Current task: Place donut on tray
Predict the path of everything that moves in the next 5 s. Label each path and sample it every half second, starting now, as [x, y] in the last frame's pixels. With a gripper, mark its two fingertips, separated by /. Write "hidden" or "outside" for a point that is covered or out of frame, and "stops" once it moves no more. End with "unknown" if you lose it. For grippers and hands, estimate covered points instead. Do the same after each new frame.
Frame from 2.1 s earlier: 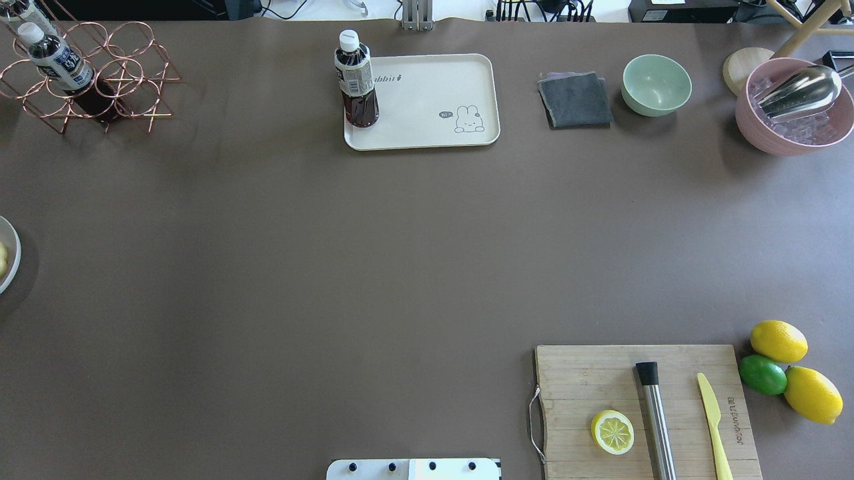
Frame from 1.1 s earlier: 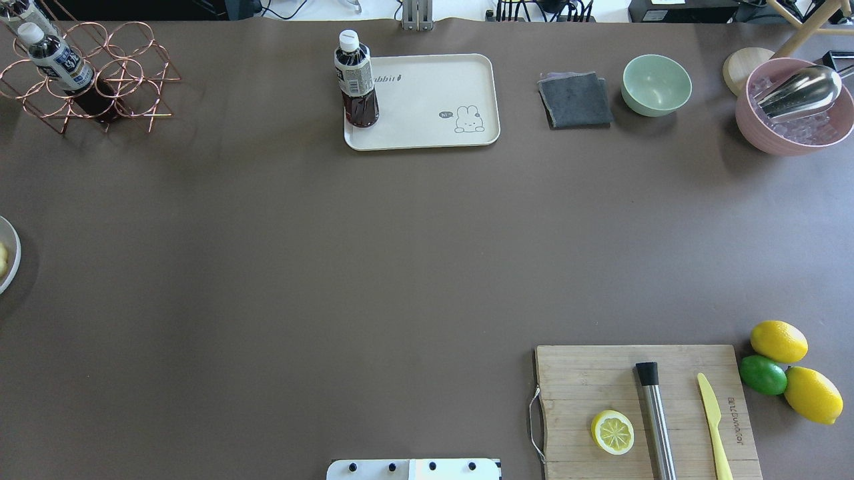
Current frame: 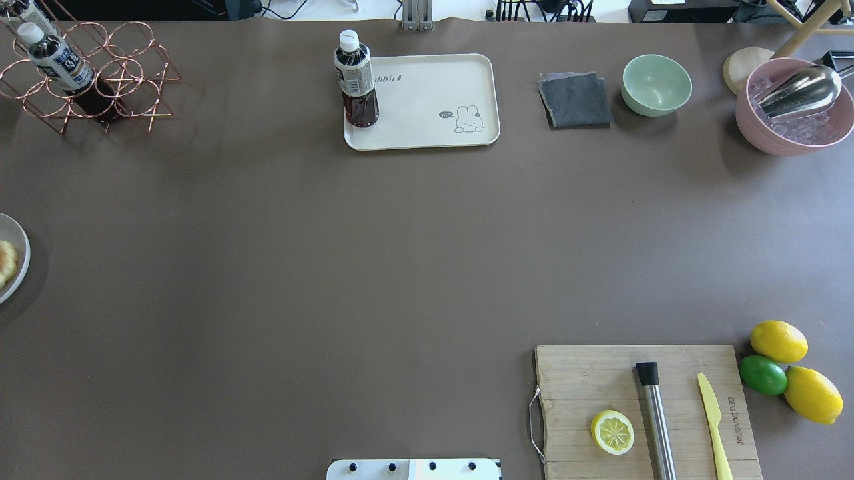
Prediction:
white round plate: [8, 257] [22, 235] [36, 212] [106, 206] [224, 223] [342, 240] [437, 255] [455, 264] [469, 270] stops
golden ring donut: [4, 264] [26, 239] [49, 214] [122, 204] [235, 219] [347, 235] [438, 249] [457, 257] [470, 263] stops
robot's left gripper: outside outside outside [48, 210]/[49, 209] [155, 229]/[156, 229] [284, 238]/[286, 237] [388, 278]/[390, 278] [407, 288]/[409, 288] stops
robot's right gripper: outside outside outside outside [789, 201]/[833, 209] [677, 194]/[719, 208] [566, 204]/[608, 225] [536, 244]/[582, 262] [524, 270]/[571, 282] [516, 276]/[561, 286] [515, 275]/[543, 283]

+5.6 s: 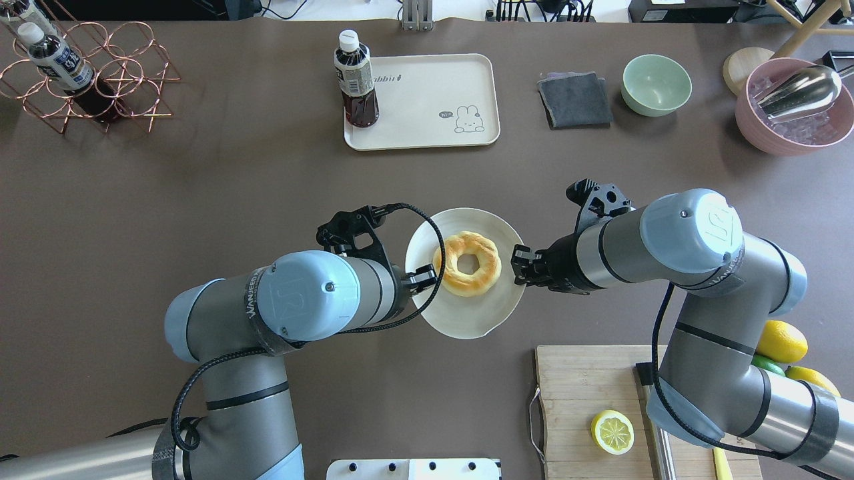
white round plate: [467, 273] [465, 266] [469, 258] [477, 188] [457, 119] [439, 87] [430, 80] [430, 89] stops
golden ring donut: [467, 264] [453, 242] [457, 237] [470, 169] [456, 101] [442, 70] [433, 64] [431, 76] stops
robot's left gripper: [411, 289]/[412, 288] [375, 288]/[415, 276] [298, 266]/[351, 251] [209, 252]/[259, 247] [118, 240]/[165, 240] [89, 243]/[135, 244] [90, 242]/[136, 243] [96, 239]/[141, 240] [60, 228]/[104, 230] outside outside
robot's right gripper: [516, 276]/[519, 277] [518, 275]/[520, 276] [519, 273]/[522, 275] [528, 221]/[530, 223] [492, 147]/[494, 149] [462, 108]/[463, 111] [454, 100]/[460, 106] [452, 90]/[481, 115] [533, 119]/[570, 141] [705, 150]/[747, 157] outside

